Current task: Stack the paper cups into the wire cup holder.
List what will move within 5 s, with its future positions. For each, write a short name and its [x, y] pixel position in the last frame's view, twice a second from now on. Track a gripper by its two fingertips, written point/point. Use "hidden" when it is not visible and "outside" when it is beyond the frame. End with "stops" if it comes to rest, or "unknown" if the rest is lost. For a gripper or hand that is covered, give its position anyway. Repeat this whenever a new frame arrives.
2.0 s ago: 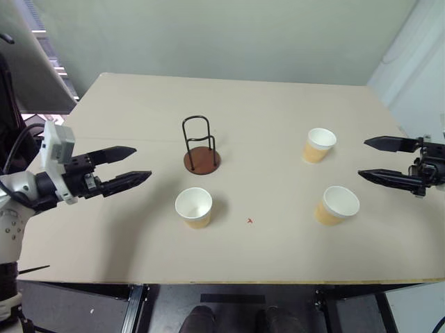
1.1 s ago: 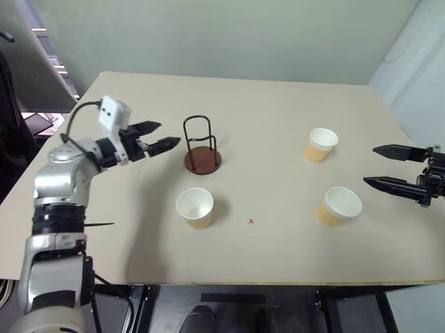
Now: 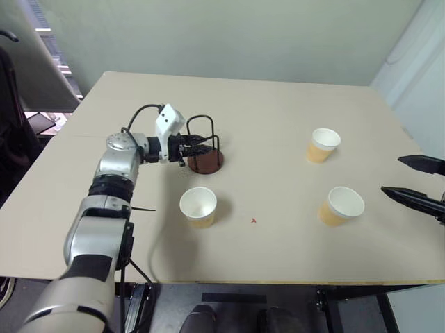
wire cup holder with wooden base: [205, 149] [212, 155] [243, 175] [258, 199] [257, 212] [257, 213] [255, 212] [254, 212] [252, 212] [250, 212] [246, 212]
yellow paper cup: [341, 206] [342, 206] [343, 206] [343, 205] [343, 205] [341, 205] [341, 205] [341, 205] [338, 205] [321, 197] [286, 179]
yellow paper cup: [324, 146] [324, 146] [324, 146] [324, 146] [324, 146] [324, 146] [324, 146] [323, 145] [321, 145] [319, 145] [315, 143]
left gripper: [207, 139]/[213, 148] [219, 149]/[220, 152] [252, 172]/[251, 176] [269, 199]/[268, 202] [270, 213]/[267, 219] [266, 212]/[263, 232] [257, 194]/[259, 225] [229, 186]/[231, 220] [186, 173]/[191, 208] [166, 176]/[174, 210] [165, 178]/[174, 211]
right gripper: [397, 159]/[380, 188] [395, 156]/[378, 185] [388, 156]/[372, 185] [376, 160]/[362, 189] [356, 167]/[346, 199] [351, 169]/[341, 201] [344, 179]/[336, 212] [335, 194]/[332, 225] [338, 202]/[334, 224] [327, 199]/[319, 210] [295, 182]/[286, 196]

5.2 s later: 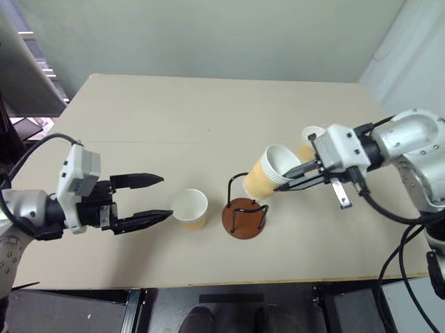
yellow paper cup: [271, 172] [258, 191] [248, 205] [249, 205] [251, 205] [252, 205] [254, 205] [255, 206] [254, 207] [252, 207] [249, 208]
yellow paper cup: [190, 209] [190, 209] [189, 209] [189, 209] [191, 209] [197, 189] [236, 177] [259, 181] [254, 191] [253, 198] [250, 200]
yellow paper cup: [313, 143] [313, 143] [313, 143] [315, 143] [317, 143] [318, 143] [321, 144] [322, 144] [322, 144] [322, 144] [317, 142]
left gripper: [164, 179]/[174, 212] [166, 177]/[176, 210] [180, 172]/[188, 202] [198, 173]/[201, 199] [199, 183]/[198, 200] [206, 169]/[208, 174] [248, 155]/[251, 162] [275, 157]/[276, 166] [272, 171]/[270, 181] [276, 170]/[264, 194] [240, 147]/[232, 185]
right gripper: [282, 176]/[273, 190] [268, 176]/[271, 204] [281, 162]/[290, 207] [316, 150]/[316, 197] [319, 153]/[315, 199] [321, 151]/[317, 197] [330, 150]/[324, 195] [338, 152]/[330, 196] [340, 153]/[331, 199] [340, 146]/[329, 189] [329, 131]/[316, 164]

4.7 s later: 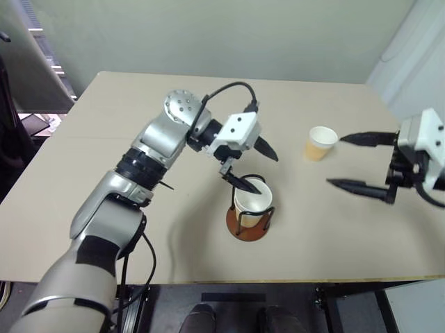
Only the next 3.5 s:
wire cup holder with wooden base: [250, 213] [245, 214] [248, 213] [246, 213] [244, 214] stops
yellow paper cup: [252, 207] [248, 208] [250, 206] [248, 207] [246, 207] stops
yellow paper cup: [253, 199] [248, 201] [251, 199] [249, 200] [246, 200] stops
yellow paper cup: [322, 144] [314, 142] [318, 143] [314, 145] [298, 144] [267, 169] [252, 183] [245, 194]
left gripper: [278, 161]/[262, 194] [214, 138]/[211, 180] [172, 160]/[185, 198] [171, 159]/[185, 196] [170, 161]/[184, 198] [170, 169]/[183, 204] [171, 174]/[183, 210] [170, 174]/[181, 210]
right gripper: [339, 139]/[326, 180] [322, 126]/[309, 153] [319, 137]/[308, 162] [317, 144]/[310, 155] [305, 144]/[298, 153] [280, 169]/[273, 180] [266, 181]/[265, 194] [271, 160]/[278, 195]

